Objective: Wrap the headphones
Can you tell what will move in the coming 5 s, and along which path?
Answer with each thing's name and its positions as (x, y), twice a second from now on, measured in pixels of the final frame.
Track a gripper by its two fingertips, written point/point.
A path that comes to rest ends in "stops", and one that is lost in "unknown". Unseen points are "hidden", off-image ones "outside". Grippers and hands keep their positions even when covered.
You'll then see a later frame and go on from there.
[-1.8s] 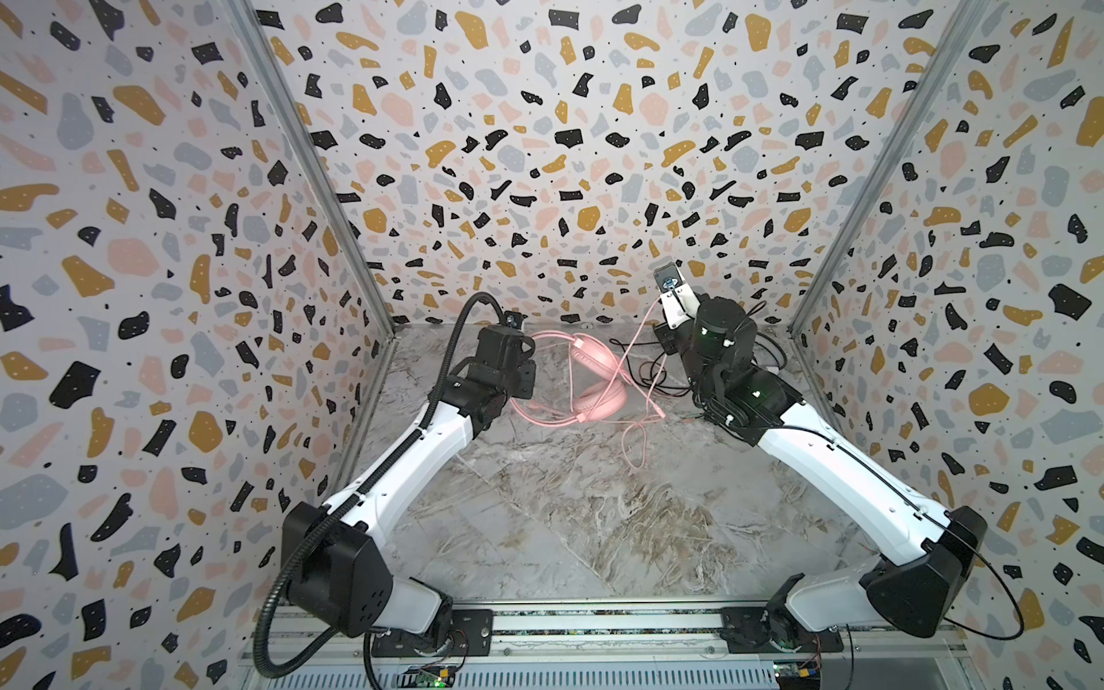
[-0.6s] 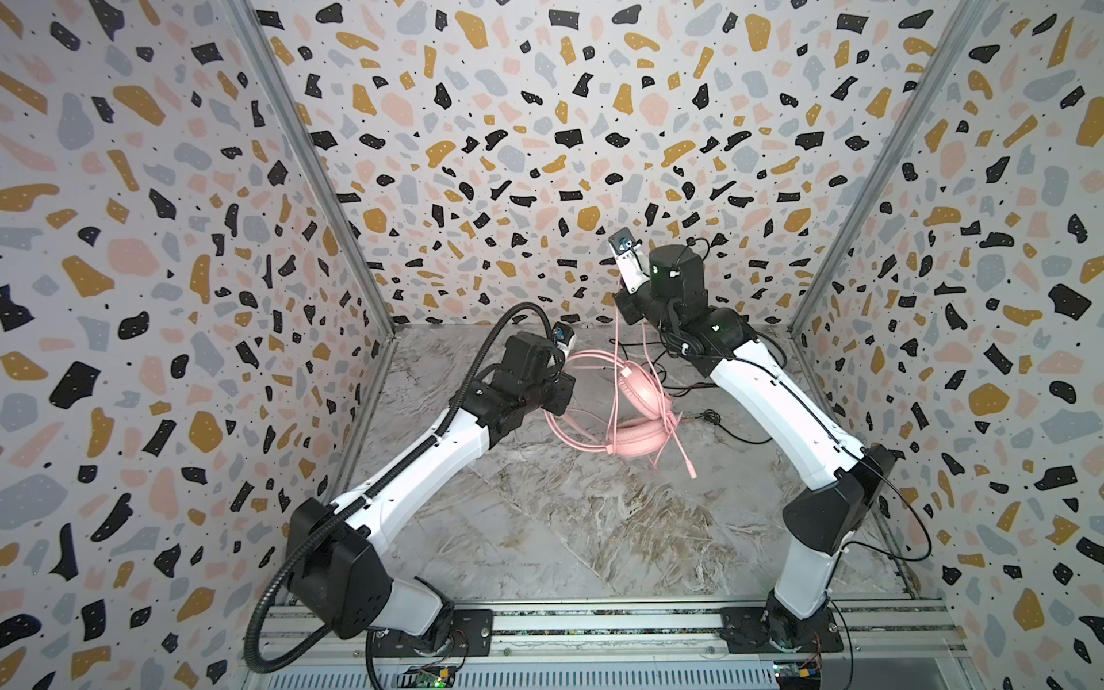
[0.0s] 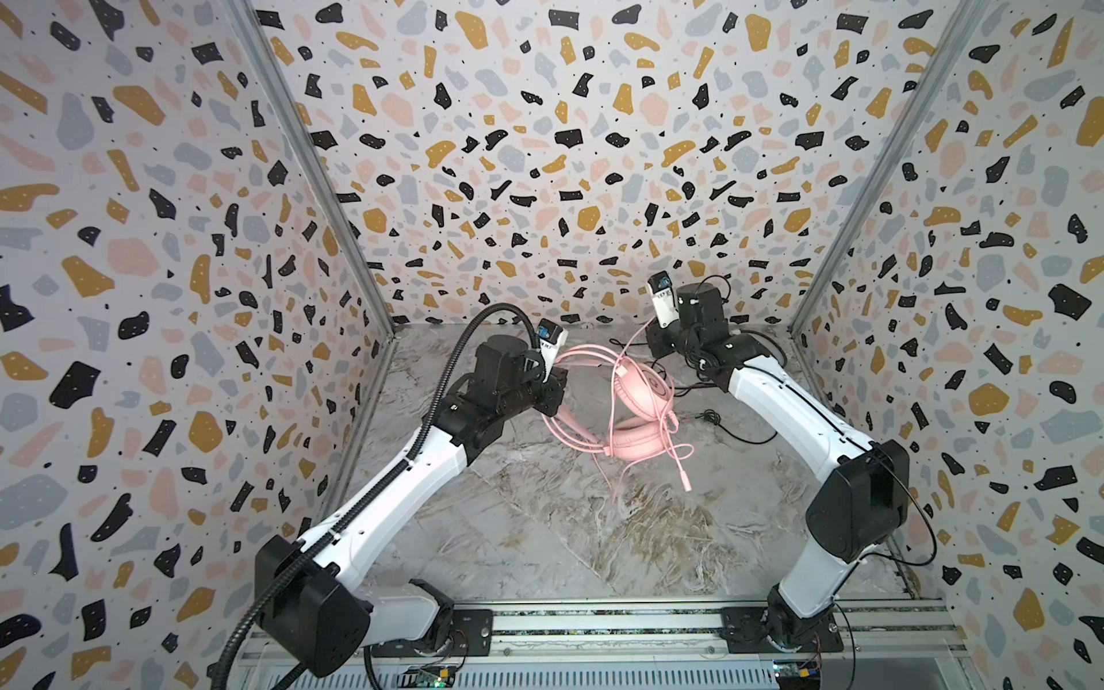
pink headphones with cable: (619, 405) (605, 397) (588, 386) (576, 379) (572, 371) (571, 366) (573, 367) (571, 365) (562, 358) (547, 355) (539, 359)
robot's left gripper: (567, 371)/(568, 372) (549, 368)/(550, 369) (532, 362)/(533, 362) (517, 359)/(519, 360) (511, 349)/(512, 350) (515, 349)/(516, 349) (517, 351)/(518, 352) (519, 353)/(521, 353) (513, 346)/(514, 346) (496, 346)/(498, 346) (484, 353)/(486, 353)
robot's right gripper: (650, 321)/(656, 318) (657, 336)/(664, 335) (645, 368)/(659, 365) (649, 389)/(664, 386) (660, 390)/(677, 388) (641, 400)/(657, 396) (611, 421)/(633, 410) (586, 430)/(600, 422) (592, 451)/(593, 450) (585, 479)/(585, 479) (581, 494)/(581, 494)

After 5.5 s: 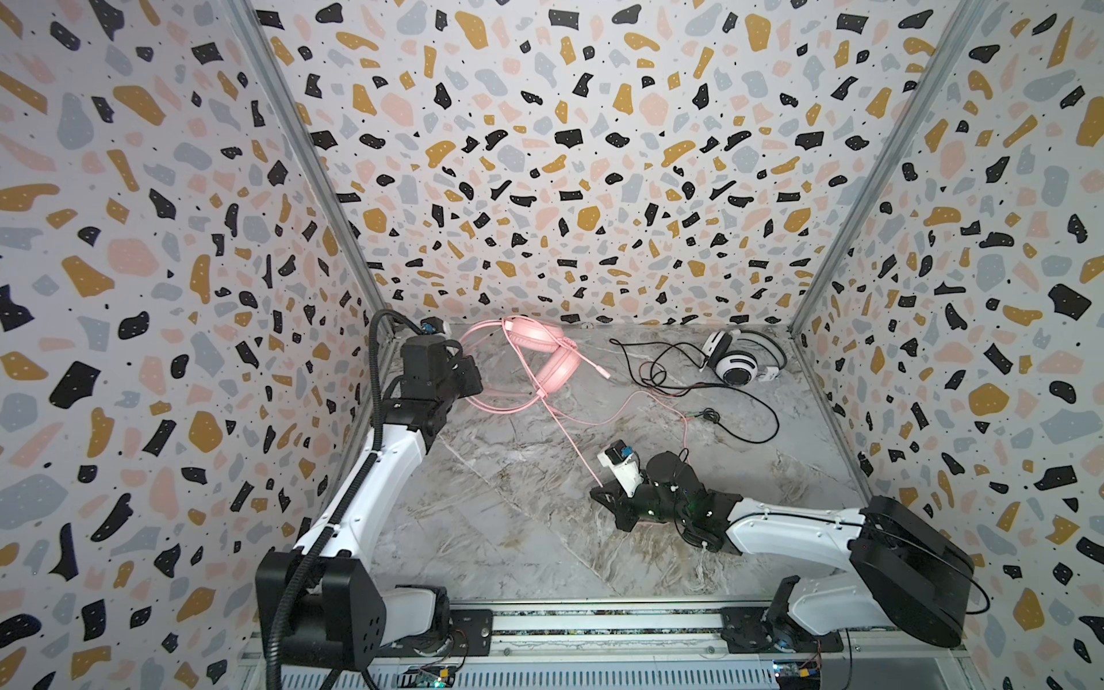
pink headphones with cable: (531, 362) (547, 373) (564, 385) (569, 391) (585, 400) (595, 387) (601, 381) (595, 389) (597, 395) (615, 408) (624, 411)
robot's left gripper: (466, 362)/(467, 362) (471, 365)/(473, 365) (500, 373)/(501, 373) (511, 377)/(513, 377) (532, 380)/(534, 380) (535, 370)/(537, 371) (537, 363)/(538, 363) (536, 365)/(538, 365) (537, 372)/(539, 373) (563, 382)/(564, 383) (571, 387)/(572, 387)
robot's right gripper: (588, 493)/(588, 493) (594, 469)/(594, 468) (599, 426)/(600, 425) (576, 432)/(576, 431) (579, 410)/(579, 410) (630, 382)/(630, 381) (667, 357)/(668, 357) (672, 339)/(677, 337) (666, 315)/(668, 314) (620, 309)/(621, 308) (611, 312)/(612, 311)

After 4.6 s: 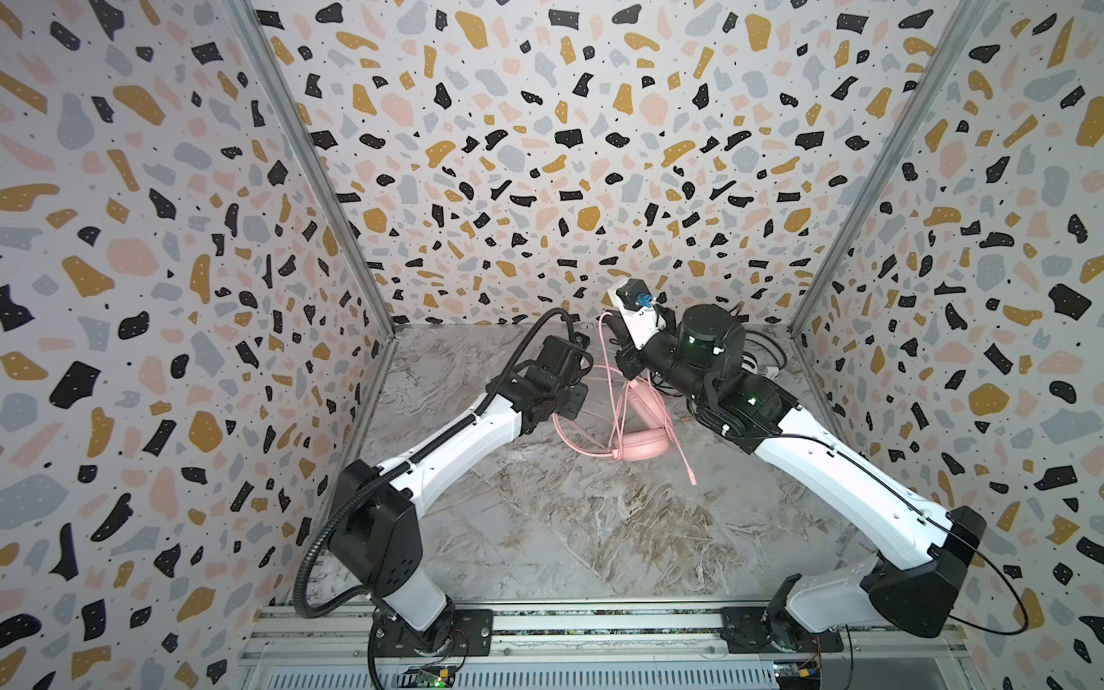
pink headphones with cable: (623, 414) (624, 411) (638, 417) (644, 422) (646, 428) (639, 429) (630, 422) (626, 413) (623, 404) (617, 395) (592, 379)
robot's left gripper: (569, 386)/(570, 386) (573, 384)/(574, 385) (593, 388)/(595, 389) (601, 394)/(602, 394) (603, 399)/(604, 400) (600, 397)/(601, 398) (589, 391)/(591, 391) (587, 382)/(589, 383) (578, 374)/(579, 375) (572, 369)/(573, 370) (538, 359)/(540, 359)
robot's right gripper: (605, 315)/(606, 314) (626, 305)/(626, 304) (677, 320)/(678, 320) (659, 332)/(660, 332) (637, 342)/(637, 341) (652, 347)/(653, 347) (642, 380)/(647, 378) (606, 396)/(612, 393) (581, 405)/(588, 404) (562, 411)/(565, 412) (565, 434)/(565, 434)

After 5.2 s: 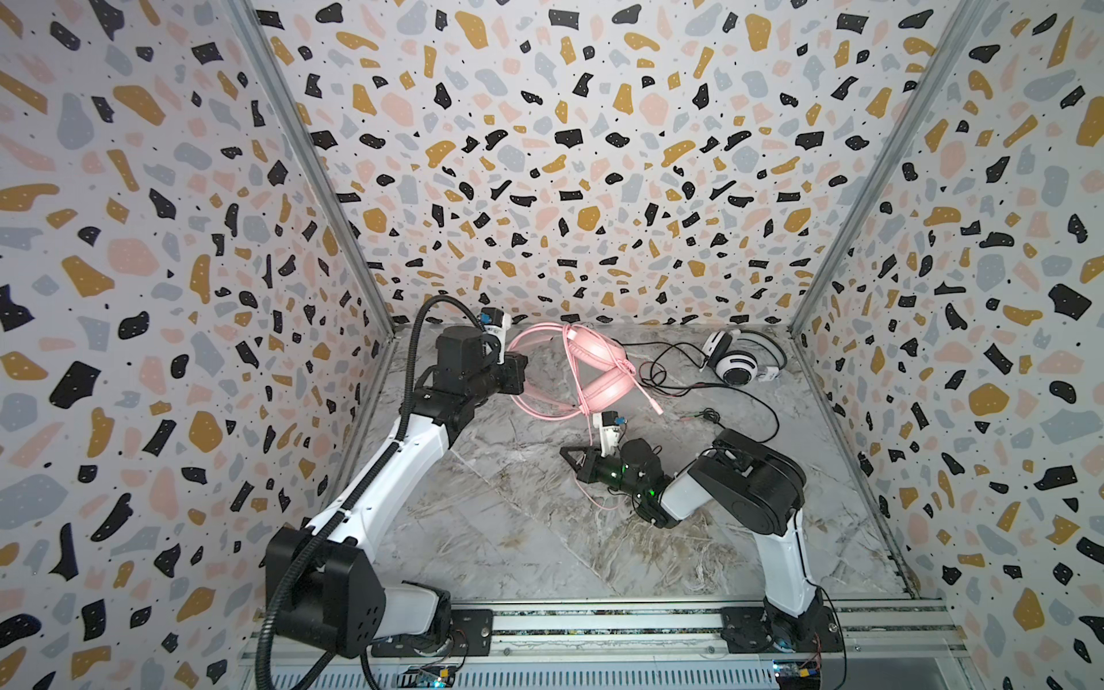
pink headphones with cable: (578, 371) (549, 374) (543, 379) (532, 375) (523, 369) (533, 367) (537, 362) (528, 361) (541, 369) (560, 380) (586, 388)
robot's left gripper: (525, 357)/(526, 357) (491, 367)/(493, 367) (480, 374)/(482, 374) (470, 375)/(472, 375) (454, 369)/(455, 369) (466, 369)/(467, 368) (464, 361)/(466, 361) (458, 361)/(460, 361) (478, 366)/(480, 366) (502, 367)/(504, 367) (535, 372)/(537, 372)
robot's right gripper: (562, 449)/(562, 449) (549, 476)/(549, 476) (521, 486)/(522, 486) (538, 481)/(539, 480) (571, 462)/(572, 462) (629, 423)/(631, 422) (659, 405)/(663, 404) (665, 398)/(668, 397) (594, 394)/(597, 392) (567, 377)/(570, 375) (593, 310)/(595, 308)

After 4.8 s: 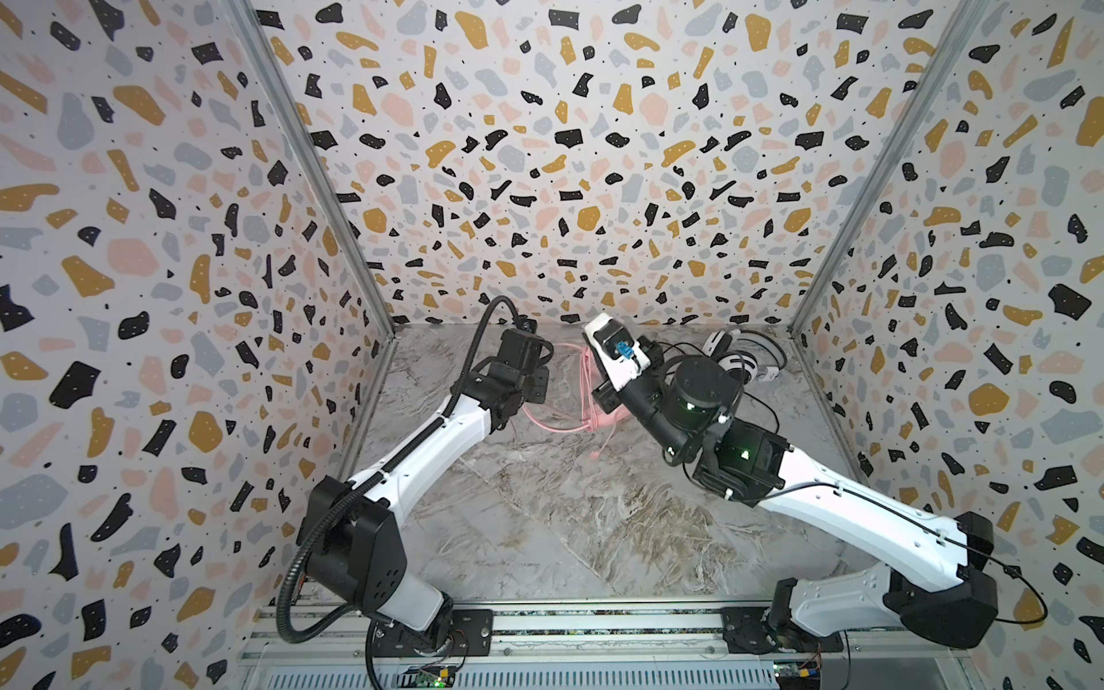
pink headphones with cable: (580, 388) (597, 393) (608, 409) (587, 390) (574, 379) (570, 378) (564, 376) (564, 376) (564, 376) (564, 381) (570, 388)
robot's left gripper: (527, 371)/(529, 371) (543, 373)/(544, 373) (553, 379)/(554, 380) (525, 362)/(527, 362) (510, 361)/(512, 361) (503, 361)/(504, 361) (495, 362)/(497, 362) (497, 363)/(499, 363) (497, 363)/(499, 363) (500, 368)/(502, 368) (508, 376)/(510, 376)
robot's right gripper: (583, 335)/(585, 333) (601, 275)/(608, 271) (639, 299)/(645, 296) (666, 423)/(679, 419) (642, 496)/(660, 490) (609, 487)/(628, 475) (602, 494)/(620, 481) (610, 483)/(617, 478) (621, 480)/(626, 477) (641, 432)/(646, 430) (624, 359)/(629, 355)

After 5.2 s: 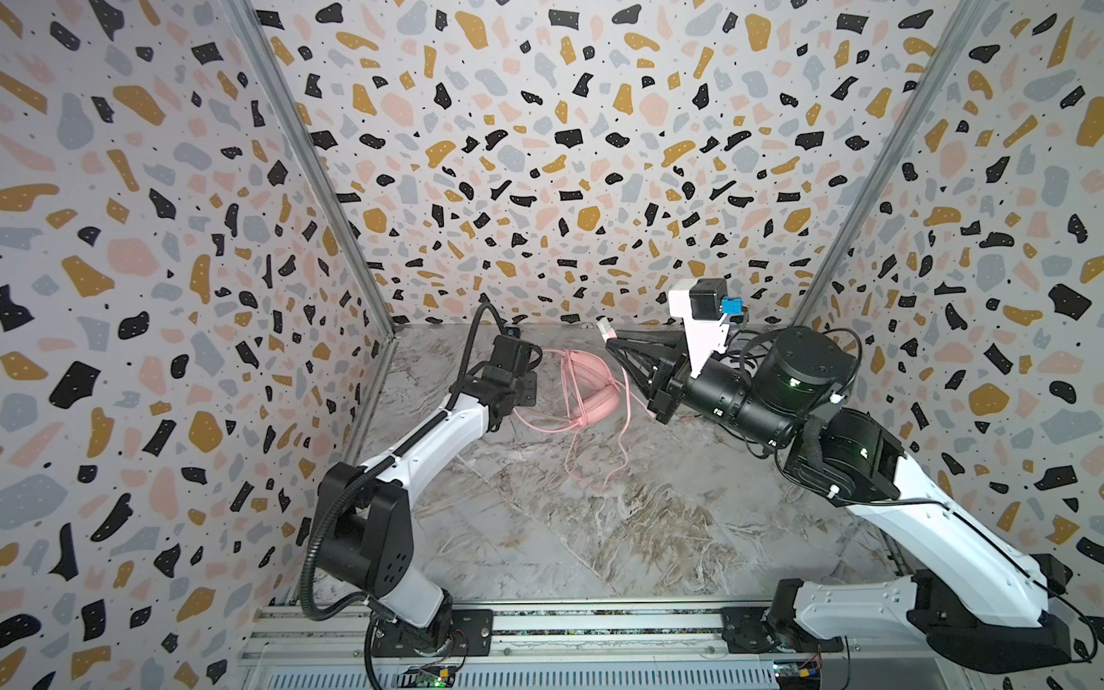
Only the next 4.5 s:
pink headphones with cable: (574, 390) (578, 400) (584, 436) (606, 477) (620, 507) (612, 504) (590, 412) (596, 431) (595, 450) (595, 455)
robot's left gripper: (518, 379)/(520, 379) (534, 383)/(535, 382) (528, 419)/(530, 419) (563, 451)/(565, 452) (582, 475)/(583, 476) (560, 462)/(561, 462) (535, 398)/(536, 398) (546, 417)/(548, 418) (547, 436)/(548, 436) (545, 441)/(547, 441)
robot's right gripper: (608, 347)/(613, 342) (646, 316)/(650, 309) (655, 223)/(662, 218) (666, 187)/(672, 186) (675, 217)/(680, 217) (651, 316)/(655, 316) (662, 385)/(666, 384) (677, 392)/(692, 390) (645, 448)/(659, 432) (630, 453)/(642, 432)

